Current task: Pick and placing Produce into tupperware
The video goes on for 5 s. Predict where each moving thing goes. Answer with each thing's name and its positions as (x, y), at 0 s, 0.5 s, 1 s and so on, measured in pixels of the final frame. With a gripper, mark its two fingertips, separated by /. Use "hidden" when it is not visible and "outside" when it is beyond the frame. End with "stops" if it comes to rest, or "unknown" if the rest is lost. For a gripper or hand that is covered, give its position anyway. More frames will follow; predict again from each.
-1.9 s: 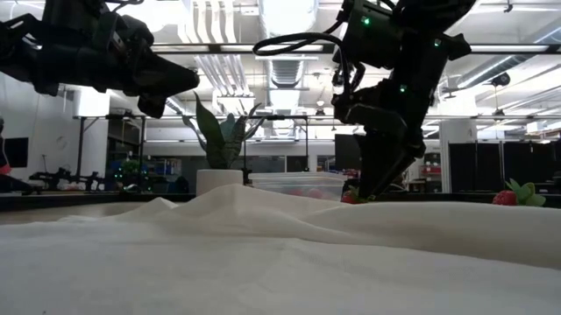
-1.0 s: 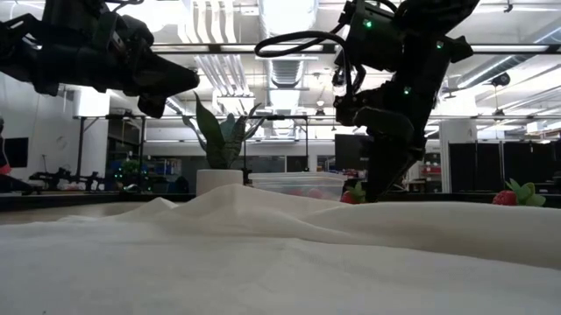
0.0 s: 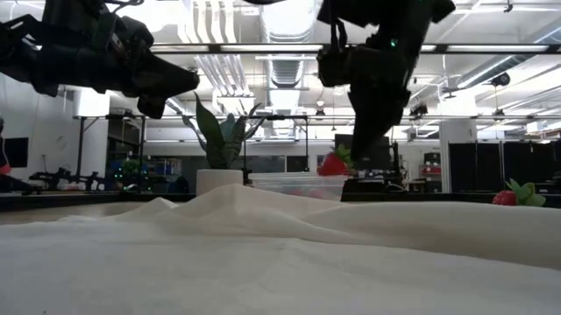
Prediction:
red strawberry with green leaves: (335, 163) (316, 139) (302, 153) (310, 189) (315, 191) stops
robot's right gripper: (356, 159)/(356, 159) (335, 137)/(335, 137) (318, 152)/(318, 152) (313, 181)/(313, 181) (314, 174)/(316, 175) (390, 96)/(389, 103) outside/(485, 13) (536, 112)/(510, 121) outside/(546, 167) outside/(540, 188) (555, 182)/(532, 182)

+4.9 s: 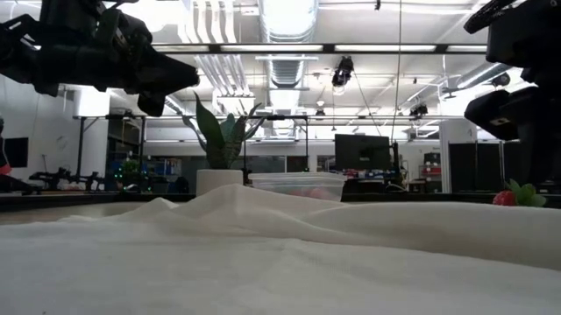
red strawberry with green leaves: (517, 197) (517, 197) (517, 197) (517, 198) (510, 194) (473, 173) (436, 151) (373, 123) (336, 99) (312, 67) (306, 74)
robot's right gripper: (559, 182)/(535, 183) (542, 181)/(520, 180) (534, 183)/(513, 182) (535, 190)/(516, 189) (532, 192)/(519, 191) (522, 190)/(522, 190) (439, 139)/(439, 139) (360, 104)/(360, 104) (328, 84)/(328, 84) (306, 45)/(306, 45) (306, 45)/(306, 45)

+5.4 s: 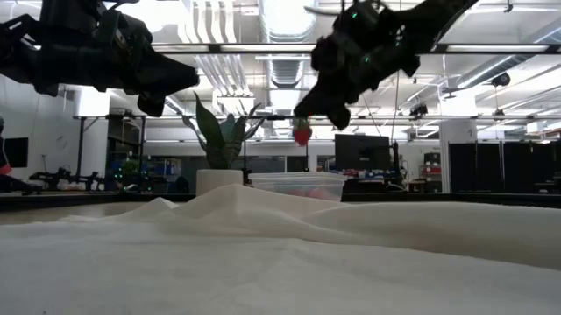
red strawberry with green leaves: (302, 131) (295, 168) (296, 178) (297, 188) stops
robot's right gripper: (295, 113)/(295, 113) (287, 153)/(287, 153) (294, 168)/(294, 168) (296, 174)/(296, 174) (295, 164)/(296, 168) (357, 21)/(351, 32) outside outside outside outside outside

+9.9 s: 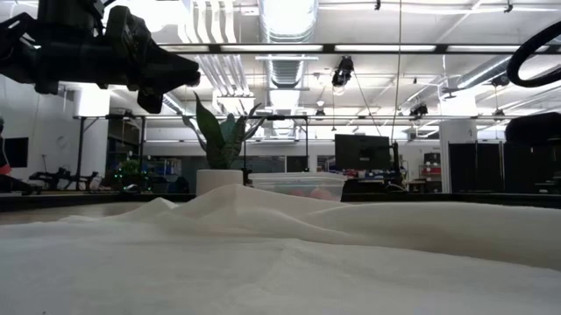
small yellow corn cob: hidden hidden hidden hidden hidden (334, 75) (298, 66) (293, 77) (292, 115) (291, 154) (285, 164)
robot's right gripper: outside outside outside outside (471, 146)/(470, 146) (320, 70)/(320, 70) (291, 63)/(292, 63) (288, 75)/(288, 75) (299, 113)/(300, 113) (286, 153)/(286, 153) (278, 169)/(278, 169)

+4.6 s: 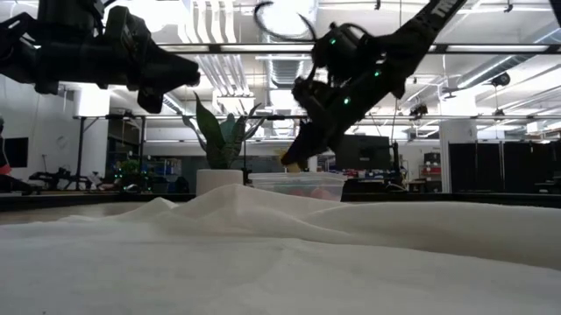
small yellow corn cob: (288, 164) (284, 164) (293, 164) (308, 167) (307, 177) (307, 185) stops
robot's left gripper: (200, 76)/(199, 69) (200, 80)/(199, 73) (200, 80)/(198, 74) (200, 80)/(198, 74) (200, 80)/(198, 74) (200, 80)/(198, 74) (200, 80)/(198, 73) (199, 80)/(198, 73) (202, 65)/(200, 60) (202, 76)/(200, 70) (200, 129)/(196, 122)
robot's right gripper: (285, 163)/(285, 163) (276, 165)/(276, 165) (291, 164)/(291, 164) (306, 168)/(306, 168) (302, 165)/(302, 163) (290, 150)/(290, 149) (269, 124)/(271, 125) (271, 120)/(272, 120) (305, 48)/(305, 48) (336, 50)/(335, 52) (337, 62)/(335, 68)

